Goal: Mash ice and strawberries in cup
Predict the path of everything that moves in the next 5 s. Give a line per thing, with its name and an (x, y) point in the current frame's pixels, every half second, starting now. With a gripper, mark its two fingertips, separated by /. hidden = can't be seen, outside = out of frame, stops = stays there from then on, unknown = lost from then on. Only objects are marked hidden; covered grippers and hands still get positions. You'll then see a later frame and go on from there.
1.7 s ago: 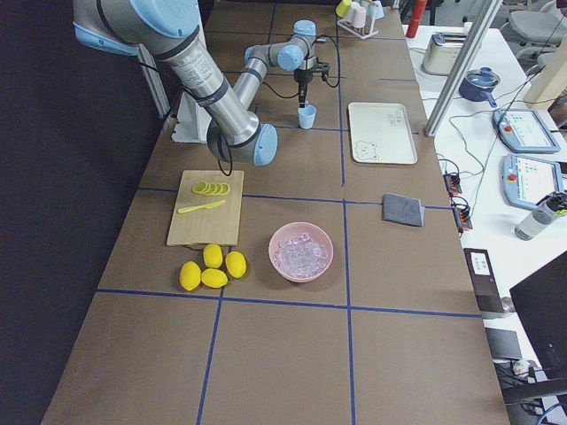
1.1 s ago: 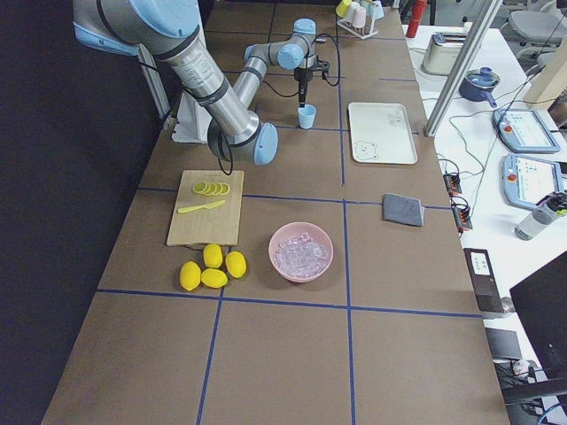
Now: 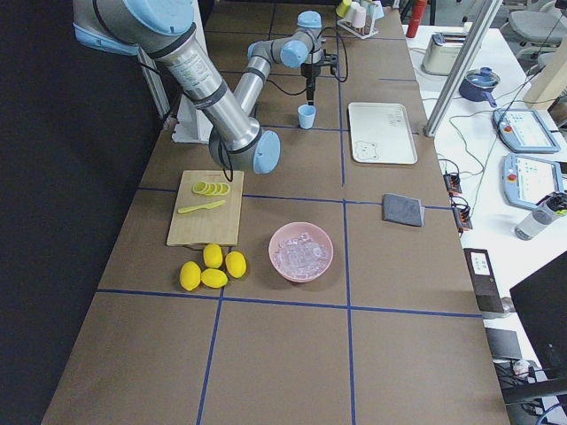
robot's left gripper: outside (319, 6)/(320, 13) (314, 27)/(314, 36) (316, 46)/(317, 55) (315, 51)/(316, 59) (314, 52)/(314, 61) (313, 53)/(313, 62) (312, 54)/(312, 62) (312, 57)/(312, 62) (310, 55)/(310, 57) (315, 51)/(316, 54)
robot's right gripper: (312, 91)/(311, 105) (325, 104)/(326, 120) (331, 131)/(335, 150) (334, 168)/(342, 191) (329, 185)/(338, 210) (329, 186)/(337, 211) (329, 186)/(337, 211) (329, 186)/(337, 211) (330, 185)/(338, 210) (331, 188)/(339, 213) (332, 223)/(341, 252)

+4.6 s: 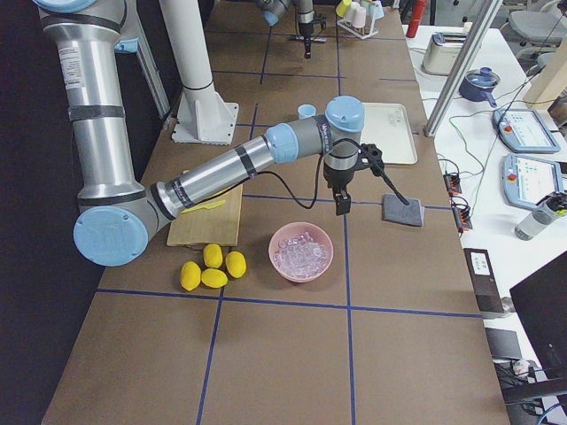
red strawberry: (307, 56) (312, 53) (315, 68) (313, 81) (309, 94) (309, 103) (310, 106) (310, 106) hidden hidden hidden
robot's left gripper: (310, 54)/(310, 57) (316, 51)/(317, 54) (319, 65)/(320, 68) (313, 83)/(315, 86) (310, 95)/(312, 98) (311, 102)/(312, 105) (312, 104)/(314, 108) (311, 102)/(314, 107) (310, 93)/(314, 102) (319, 67)/(320, 77) (327, 41)/(325, 52)
robot's right gripper: (331, 189)/(340, 214) (331, 229)/(340, 258) (311, 266)/(318, 299) (306, 277)/(311, 310) (306, 281)/(311, 314) (305, 281)/(310, 314) (306, 281)/(311, 314) (306, 281)/(311, 314) stops

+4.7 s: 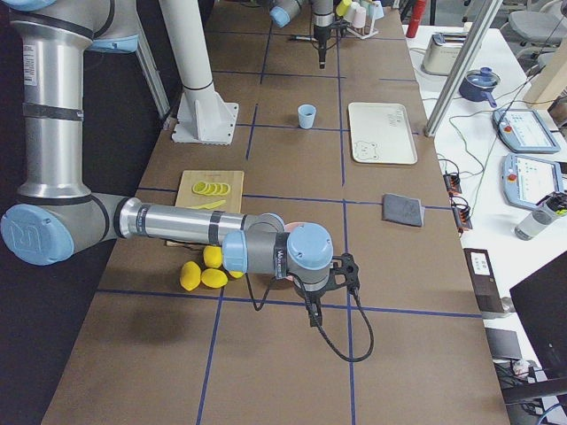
robot's left gripper: (324, 57)/(323, 68) (328, 29)/(325, 39) (327, 9)/(324, 18) (328, 15)/(327, 24) (320, 28)/(320, 37) (316, 30)/(316, 39) (316, 32)/(316, 40) (316, 32)/(316, 41) (316, 35)/(315, 43) stops
robot's right gripper: (308, 284)/(314, 317) (309, 283)/(315, 316) (313, 281)/(319, 314) (314, 279)/(321, 312) (315, 279)/(322, 312) (317, 279)/(323, 311) (317, 278)/(324, 311) (318, 278)/(325, 310) stops

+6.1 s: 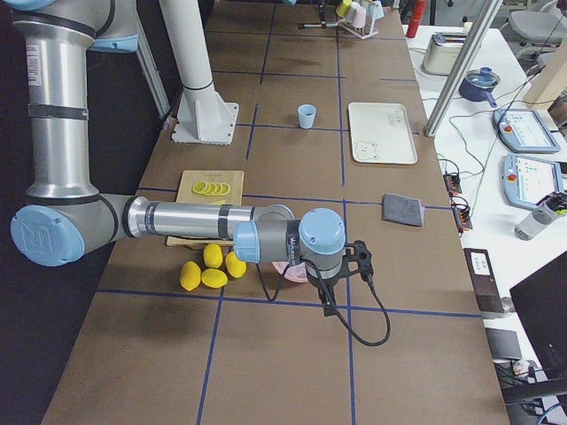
metal muddler with black tip: (317, 26) (333, 25) (331, 34) (326, 44) (321, 55) (315, 68) (318, 72) (322, 76) (321, 81) (318, 86) (317, 90)
robot's left gripper: (326, 26)/(326, 27) (345, 22)/(344, 24) (356, 38)/(354, 40) (350, 35)/(347, 36) (323, 48)/(319, 49) (324, 60)/(321, 61) (330, 65)/(327, 66) (334, 68)/(332, 70) (329, 75)/(326, 77) (327, 80)/(324, 82) (327, 84)/(325, 86)
robot's right gripper: (320, 275)/(327, 307) (321, 265)/(329, 297) (322, 261)/(330, 293) (322, 257)/(331, 289) stops

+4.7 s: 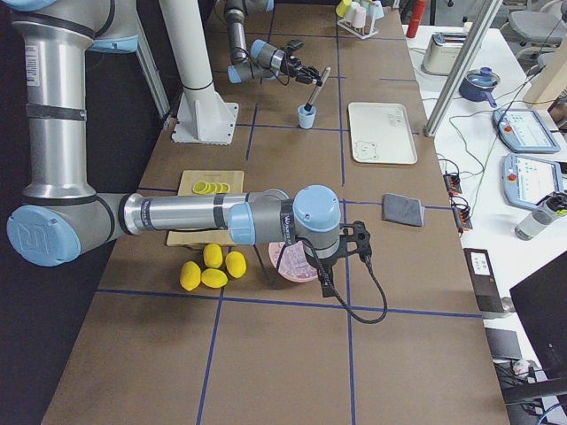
metal muddler with black tip: (317, 89) (316, 91) (315, 94) (314, 93) (314, 78) (323, 66) (336, 54) (346, 43) (337, 37) (328, 30) (320, 24)
robot's left gripper: (327, 81)/(324, 84) (327, 86)/(325, 88) (326, 90)/(323, 93) (325, 89)/(323, 91) (325, 73)/(322, 75) (342, 53)/(338, 55) (360, 49)/(357, 49) (359, 40)/(358, 41) (345, 21)/(346, 22) (331, 21)/(331, 23) (328, 25)/(328, 28)

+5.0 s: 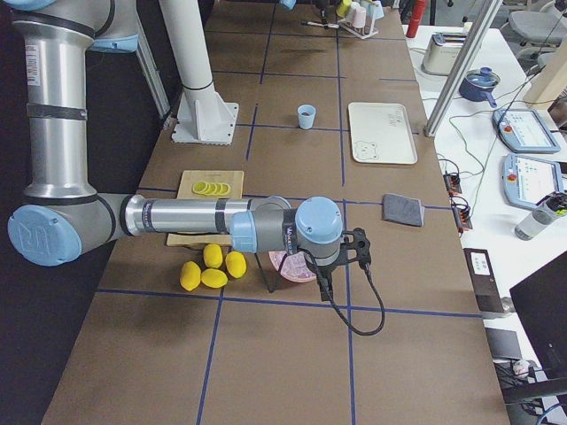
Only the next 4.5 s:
metal muddler with black tip: (320, 24) (317, 30) (314, 36) stops
robot's left gripper: (328, 24)/(328, 27) (323, 30)/(323, 33) (322, 30)/(322, 33) (322, 25)/(321, 35) (322, 15)/(318, 26) outside outside stops
robot's right gripper: (320, 259)/(326, 292) (321, 259)/(326, 292) (321, 259)/(327, 291) (321, 259)/(327, 291) (321, 259)/(326, 292) (319, 264)/(324, 297) (316, 272)/(320, 305) (313, 279)/(315, 312) (319, 275)/(321, 308) (324, 271)/(328, 304)

